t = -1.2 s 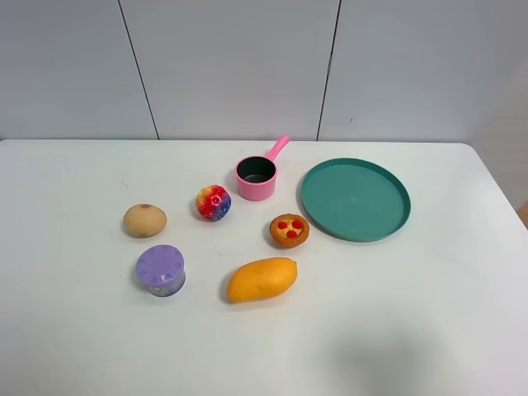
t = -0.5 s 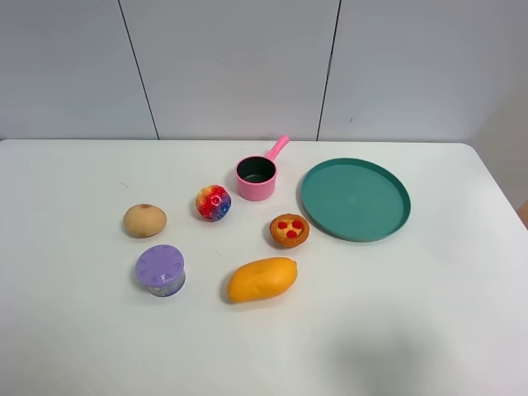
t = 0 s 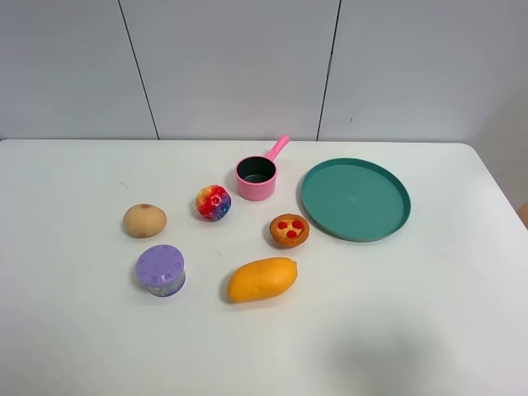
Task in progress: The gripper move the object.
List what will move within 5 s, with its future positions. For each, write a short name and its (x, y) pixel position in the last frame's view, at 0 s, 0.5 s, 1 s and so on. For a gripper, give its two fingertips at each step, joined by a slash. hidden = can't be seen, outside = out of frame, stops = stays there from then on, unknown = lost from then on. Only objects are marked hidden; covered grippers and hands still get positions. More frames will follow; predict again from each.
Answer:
tan potato: (144, 220) (144, 220) (144, 220) (144, 220) (144, 220) (144, 220) (143, 220) (159, 187) (228, 133) (307, 137) (342, 170)
black robot gripper: outside outside (18, 159)/(63, 163) (62, 184)/(114, 186) (98, 205)/(143, 206) (117, 219)/(159, 221) (128, 223)/(153, 227) (153, 187)/(162, 193) (224, 133)/(231, 139) (307, 139)/(314, 146) (349, 181)/(359, 189)

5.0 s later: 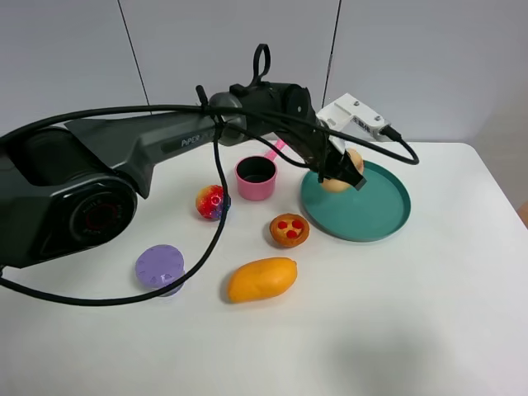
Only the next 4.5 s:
tan potato: (342, 170) (346, 183) (345, 196) stops
black robot gripper: (349, 181)/(359, 189) (351, 196)/(362, 205) (341, 201)/(353, 210) (271, 100)/(289, 109) (144, 16)/(166, 22) outside outside outside outside outside

